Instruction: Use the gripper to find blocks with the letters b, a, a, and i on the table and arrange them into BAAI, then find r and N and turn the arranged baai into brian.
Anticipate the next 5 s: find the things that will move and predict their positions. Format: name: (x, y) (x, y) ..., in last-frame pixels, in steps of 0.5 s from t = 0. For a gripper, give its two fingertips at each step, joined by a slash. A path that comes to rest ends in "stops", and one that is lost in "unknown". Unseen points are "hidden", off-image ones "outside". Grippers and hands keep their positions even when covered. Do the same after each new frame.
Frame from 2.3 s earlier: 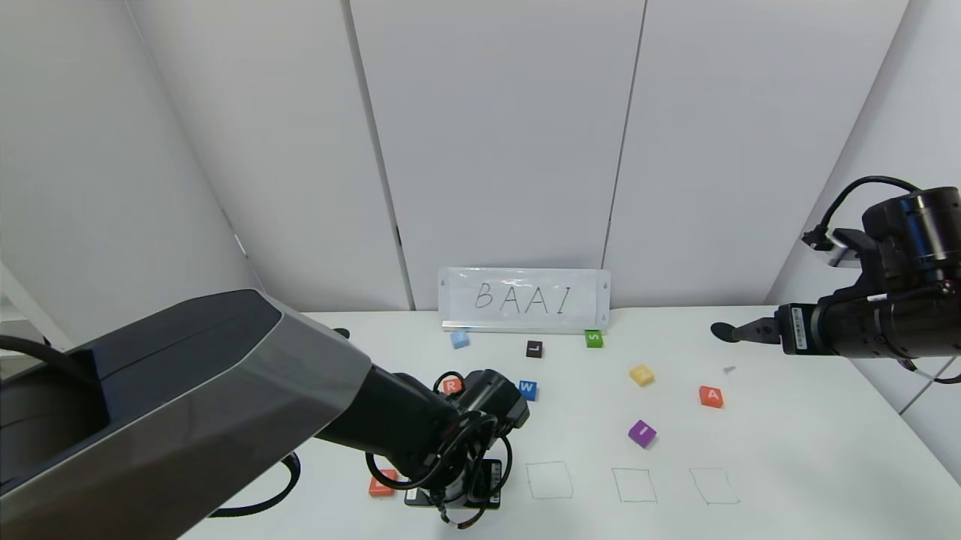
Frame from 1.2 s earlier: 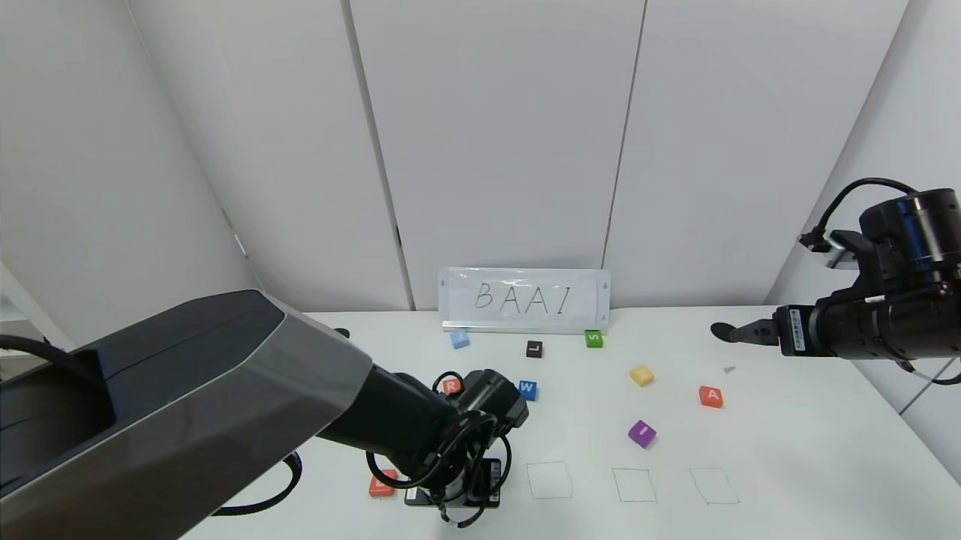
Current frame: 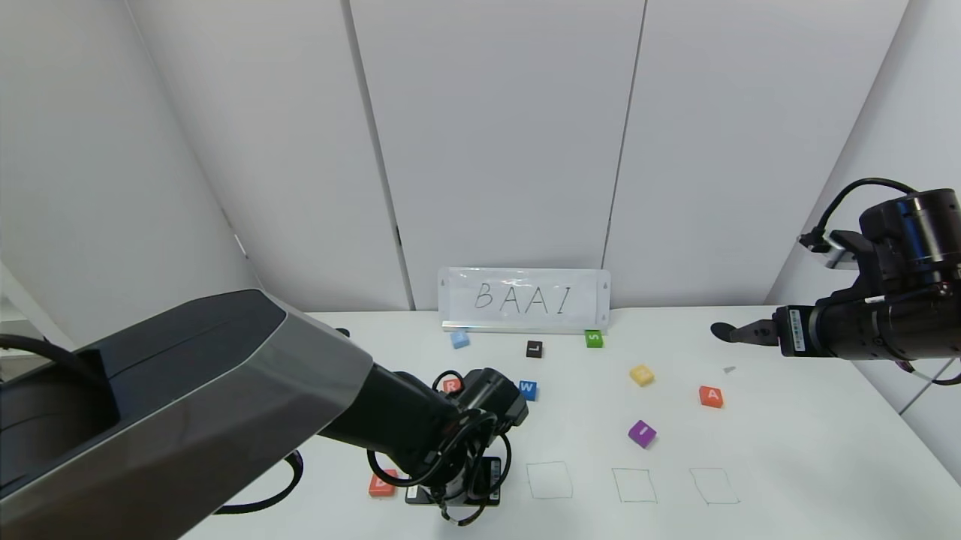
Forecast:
robot's left gripper: (452, 497)/(472, 497) (452, 498)/(472, 498) (446, 498)/(475, 498) (434, 498)/(489, 498) (431, 495)/(495, 496) (426, 476)/(497, 478) (403, 423)/(477, 428) (377, 370)/(452, 378) (348, 342)/(420, 347) (346, 341)/(417, 345) (350, 348)/(420, 352)
robot's right gripper: (740, 342)/(815, 346) (740, 342)/(815, 346) (740, 342)/(815, 346) (741, 341)/(816, 346) (741, 341)/(816, 345) (742, 339)/(817, 344) (741, 339)/(817, 344) (742, 339)/(817, 344) (742, 340)/(817, 344) (743, 334)/(819, 343) (726, 347)/(798, 359)

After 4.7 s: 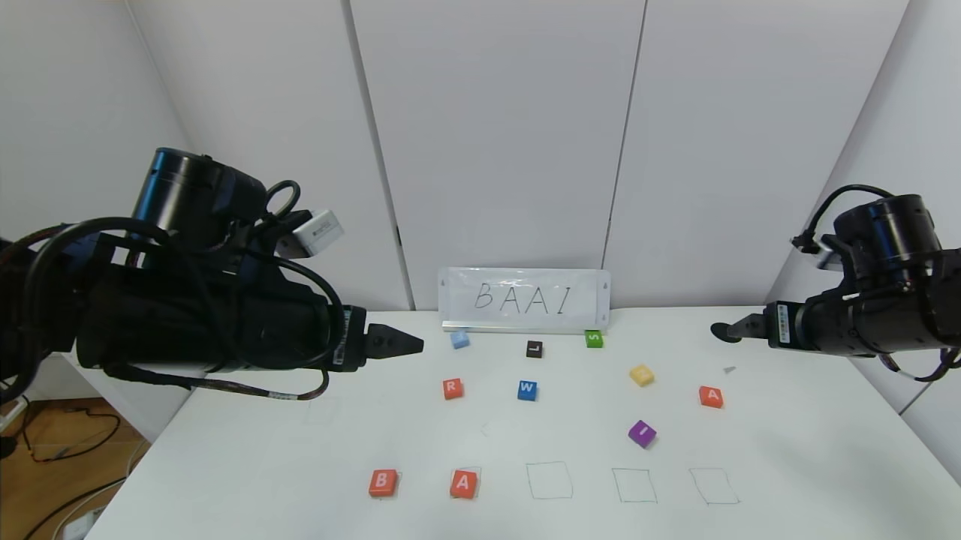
robot's right gripper: (737, 338)/(812, 348) (717, 355)/(786, 369) (704, 370)/(769, 385) (699, 379)/(762, 396) (694, 387)/(756, 403) (690, 394)/(752, 409) (693, 399)/(756, 412) (691, 401)/(754, 413) (703, 404)/(739, 411) (712, 406)/(730, 410) (713, 404)/(731, 407)

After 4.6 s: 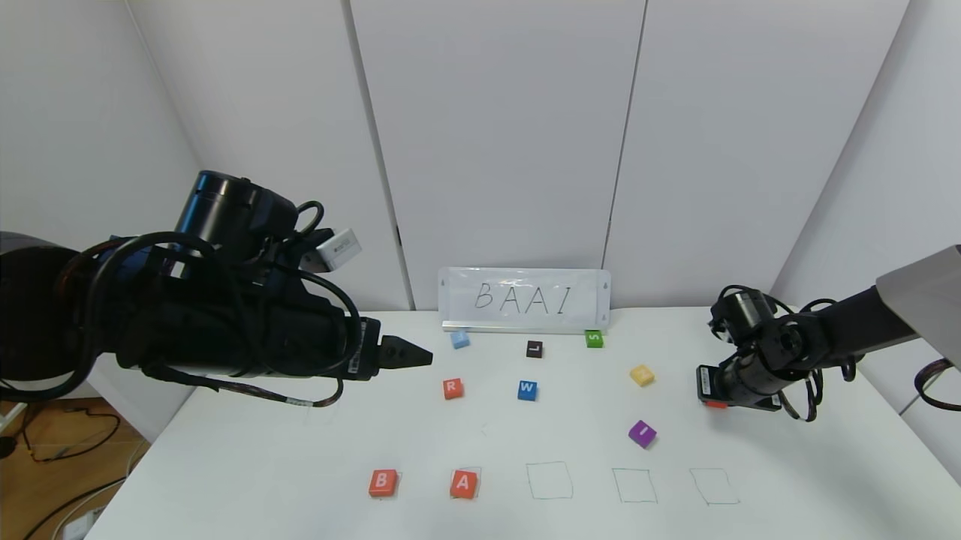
red letter A block: (715, 397) (711, 392) (708, 386) (697, 382) hidden hidden hidden hidden hidden hidden hidden
robot's right gripper: (712, 406)/(730, 409) (712, 402)/(731, 406) (706, 391)/(725, 395) (692, 388)/(713, 391) (649, 399)/(670, 401) (593, 424)/(613, 424) (548, 466)/(569, 465) (538, 491)/(558, 488) (538, 499)/(558, 495) stops

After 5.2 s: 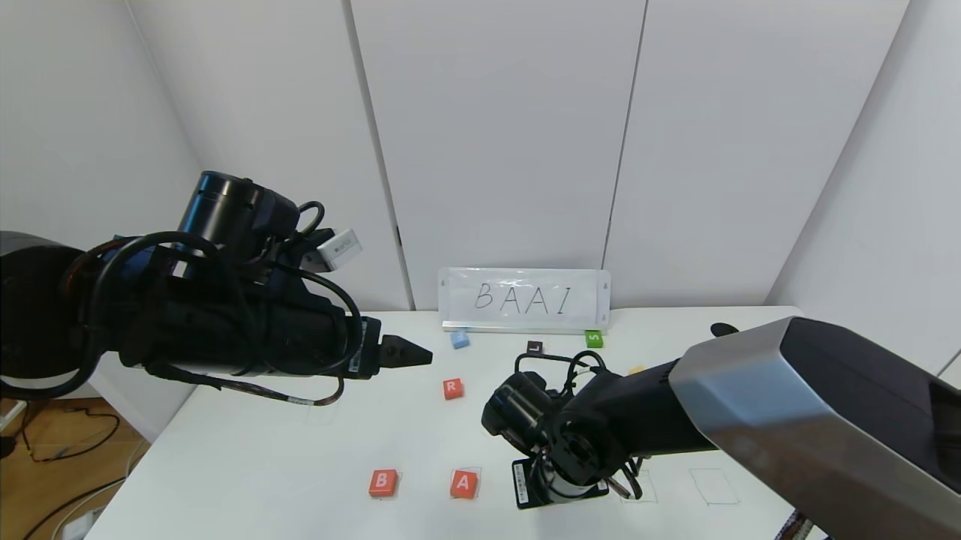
robot's right gripper: (537, 499)/(565, 495) (524, 501)/(576, 493) (521, 493)/(583, 484) (542, 459)/(609, 457) (568, 442)/(638, 459) (592, 421)/(660, 454) (610, 414)/(676, 452) (610, 411)/(671, 448) (614, 416)/(675, 454) stops

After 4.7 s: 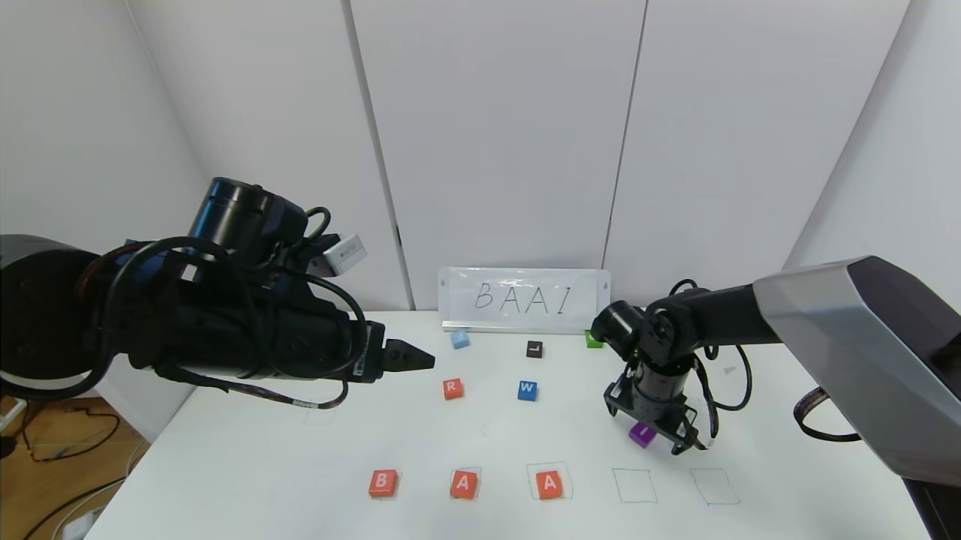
purple letter I block: (643, 434) (643, 434) (643, 434) (643, 434) (642, 434) (641, 434) (641, 436) (642, 444) (641, 458) (640, 468) (641, 475)
robot's right gripper: (616, 419)/(676, 457) (617, 419)/(677, 457) (616, 422)/(676, 459) (622, 426)/(667, 454) (635, 435)/(653, 446) (636, 435)/(653, 446) (636, 438)/(655, 448) (638, 448)/(658, 455) (628, 460)/(649, 464) (633, 475)/(653, 475) (632, 482)/(653, 482)

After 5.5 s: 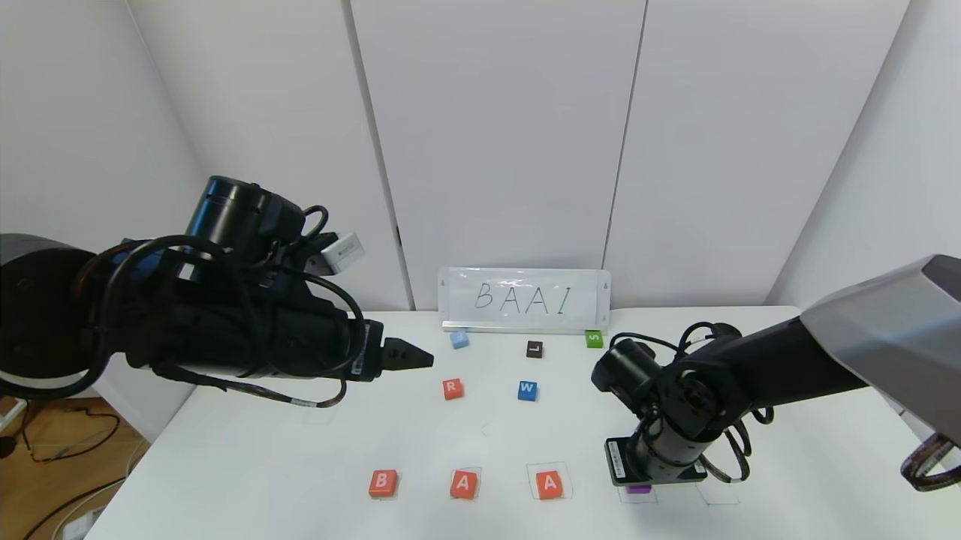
robot's left gripper: (361, 359)/(429, 363) (361, 359)/(429, 363) (361, 358)/(429, 363) (361, 358)/(429, 362) (361, 358)/(429, 362) (361, 358)/(429, 363) (361, 358)/(429, 362) (361, 358)/(429, 362) (337, 344)/(411, 350) (210, 348)/(304, 360) (6, 424)/(101, 463)
robot's right gripper: (630, 489)/(650, 488) (631, 494)/(651, 493) (631, 497)/(651, 495) (630, 498)/(651, 496) (616, 498)/(665, 496) (609, 497)/(670, 494) (607, 496)/(674, 493) (607, 479)/(677, 477) (636, 447)/(716, 447) (748, 427)/(848, 427) outside

